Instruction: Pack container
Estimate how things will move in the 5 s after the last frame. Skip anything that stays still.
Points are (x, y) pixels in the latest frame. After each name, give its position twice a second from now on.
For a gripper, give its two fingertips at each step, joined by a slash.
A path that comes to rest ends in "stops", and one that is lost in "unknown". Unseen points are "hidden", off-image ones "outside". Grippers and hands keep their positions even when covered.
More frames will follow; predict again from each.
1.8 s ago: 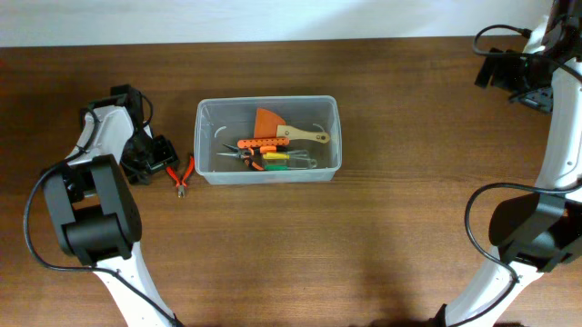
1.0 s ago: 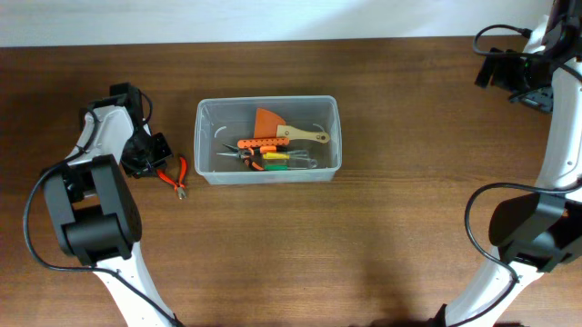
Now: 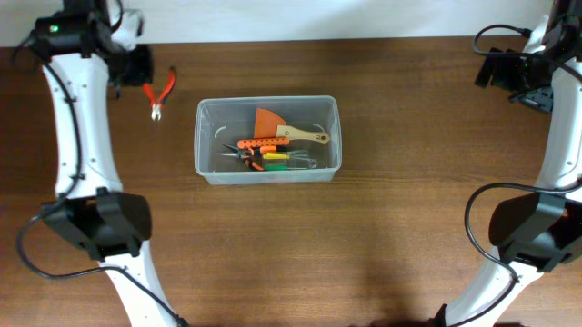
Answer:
red-handled cutting pliers: (159, 94) (243, 119) (235, 135) stops
robot's left gripper: (145, 77)/(148, 77) (253, 93)/(254, 95) (243, 98)/(257, 132) (119, 37)/(176, 67) outside/(65, 91) stops
robot's right gripper: (477, 81)/(521, 99) (477, 81)/(521, 99) (477, 81)/(521, 99) (477, 81)/(521, 99) (477, 81)/(521, 99) (434, 61)/(486, 70) (471, 107)/(547, 104) (439, 190)/(495, 194) (419, 216)/(467, 218) (412, 221)/(457, 223) (412, 220)/(457, 222)

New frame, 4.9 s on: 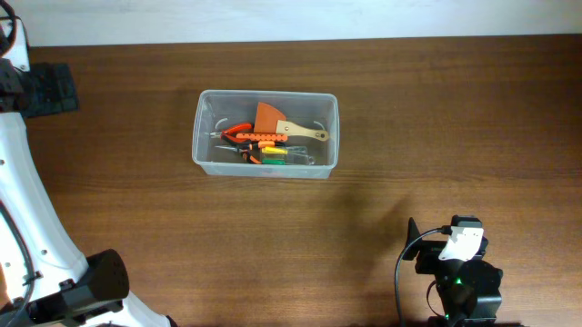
robot's left gripper: outside/(64, 92) outside/(64, 92) (4, 105)/(71, 96) (72, 57)/(145, 61) (139, 181)/(193, 186) (154, 208)/(203, 212) stops

